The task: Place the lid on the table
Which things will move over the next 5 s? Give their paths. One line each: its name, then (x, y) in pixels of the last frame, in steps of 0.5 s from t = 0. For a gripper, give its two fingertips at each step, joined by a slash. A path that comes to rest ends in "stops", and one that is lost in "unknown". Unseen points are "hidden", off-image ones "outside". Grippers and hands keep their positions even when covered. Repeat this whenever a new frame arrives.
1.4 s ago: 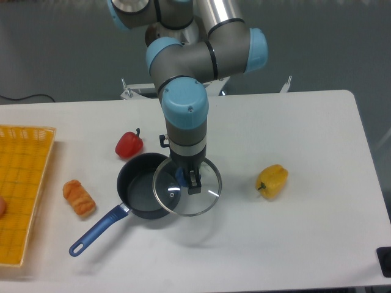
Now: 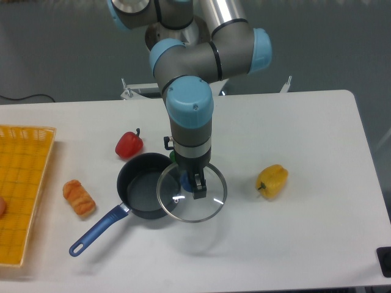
glass lid with blue knob: (192, 192) (202, 202) (217, 207) (222, 210) (223, 212) (222, 214) stops
gripper: (196, 194)/(191, 172) (204, 203)/(199, 181) (224, 211)/(218, 190) (228, 214)/(223, 192) (227, 217)/(222, 195) (226, 218)/(221, 196) (227, 221)/(222, 200) stops

